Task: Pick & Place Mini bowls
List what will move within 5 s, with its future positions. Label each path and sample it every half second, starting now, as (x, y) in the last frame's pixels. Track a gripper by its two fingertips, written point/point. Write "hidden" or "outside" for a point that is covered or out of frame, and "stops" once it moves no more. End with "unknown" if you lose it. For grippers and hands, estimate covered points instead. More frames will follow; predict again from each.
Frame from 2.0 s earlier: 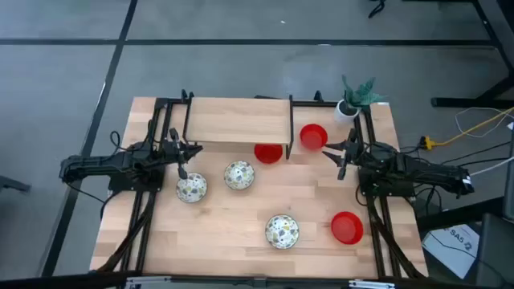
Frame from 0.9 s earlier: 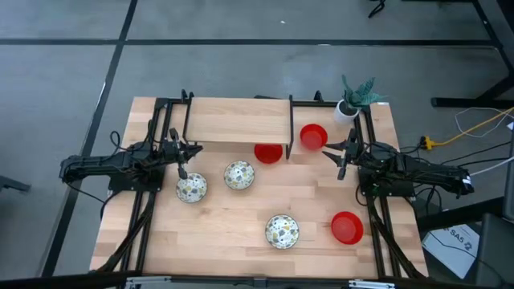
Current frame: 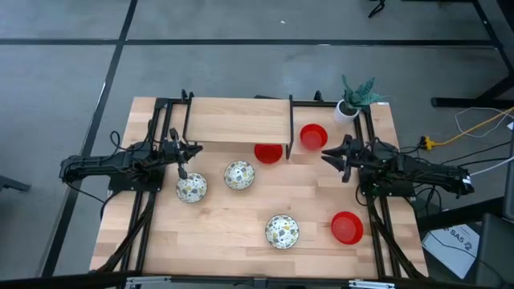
robot's right gripper: (321, 157)/(322, 152) (326, 149)/(326, 145) (336, 145)/(333, 140) (313, 141)/(312, 135) (305, 139)/(305, 132) (302, 150)/(302, 143) (305, 150)/(306, 144) (309, 150)/(310, 144) (315, 145)/(316, 140) (314, 147)/(316, 142) (312, 149)/(314, 144)

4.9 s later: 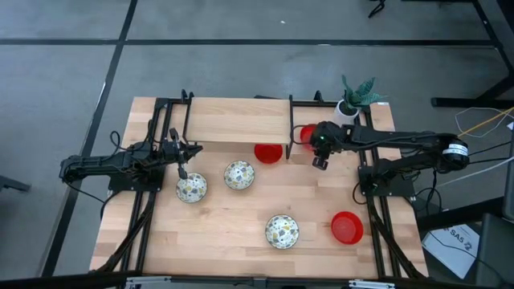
red mini bowl: (313, 136) (313, 136) (313, 136) (313, 136) (314, 137) (317, 137) (319, 137) (319, 139) (317, 146) (313, 158) (308, 171)
robot's right gripper: (312, 149)/(314, 144) (311, 150)/(313, 145) (311, 149)/(313, 144) (311, 149)/(313, 144) (311, 149)/(314, 144) (312, 149)/(315, 144) (313, 147)/(313, 147) (312, 149)/(312, 149) (309, 157)/(309, 157) (307, 171)/(307, 171) (303, 185)/(303, 184)

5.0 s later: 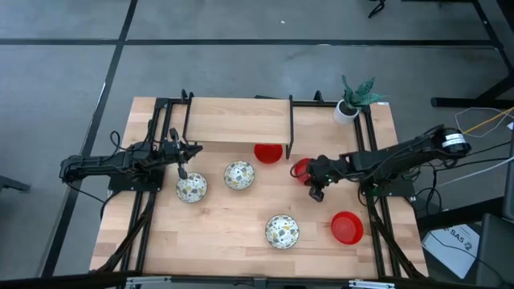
red mini bowl: (308, 171) (300, 184) (290, 183) (285, 178) (280, 174) (275, 169) (270, 153) (265, 137) (267, 122) (274, 108) (279, 97)
robot's right gripper: (303, 185)/(303, 184) (297, 193)/(297, 193) (291, 193)/(290, 193) (286, 190)/(286, 189) (284, 187)/(284, 187) (282, 184)/(282, 184) (280, 176)/(280, 176) (273, 153)/(273, 153) (260, 135)/(260, 135) (265, 122)/(265, 122) (275, 110)/(275, 110)

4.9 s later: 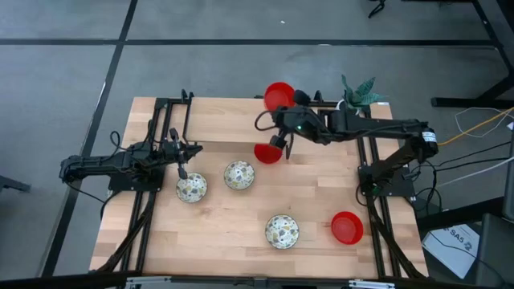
red mini bowl: (279, 97) (279, 98) (279, 100) (272, 103) (267, 105) (268, 109) (271, 112) stops
robot's right gripper: (273, 111)/(273, 111) (278, 107)/(278, 107) (273, 110)/(273, 110) (267, 114)/(267, 114) (263, 117)/(263, 117) (264, 122)/(264, 122) (269, 123)/(269, 122) (268, 125)/(269, 120) (265, 125)/(267, 114) (261, 144)/(261, 133) (262, 169)/(261, 157)

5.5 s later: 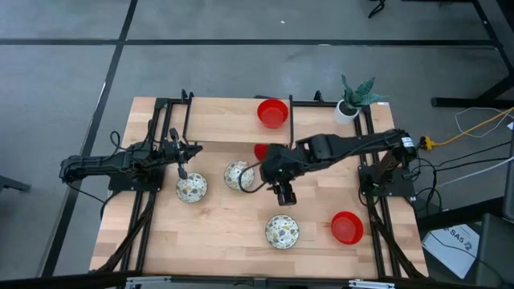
robot's right gripper: (267, 189)/(265, 176) (275, 212)/(277, 201) (287, 235)/(293, 226) (305, 237)/(314, 228) (311, 240)/(319, 231) (322, 243)/(330, 234) (322, 250)/(330, 241) (328, 253)/(337, 244) stops

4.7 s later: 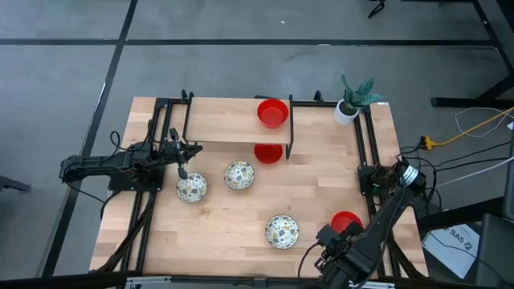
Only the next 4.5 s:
red mini bowl: (347, 228) (347, 228) (347, 228) (347, 228) (346, 228) (345, 229) (345, 229) (345, 229) (343, 230) (332, 230)
robot's right gripper: (329, 253)/(337, 245) (332, 253)/(340, 245) (332, 251)/(339, 243) (333, 250)/(340, 243) (333, 247)/(337, 244) (334, 246)/(337, 244) (333, 247)/(338, 242) (334, 249)/(338, 243) (335, 246)/(335, 245) (323, 245)/(323, 245)

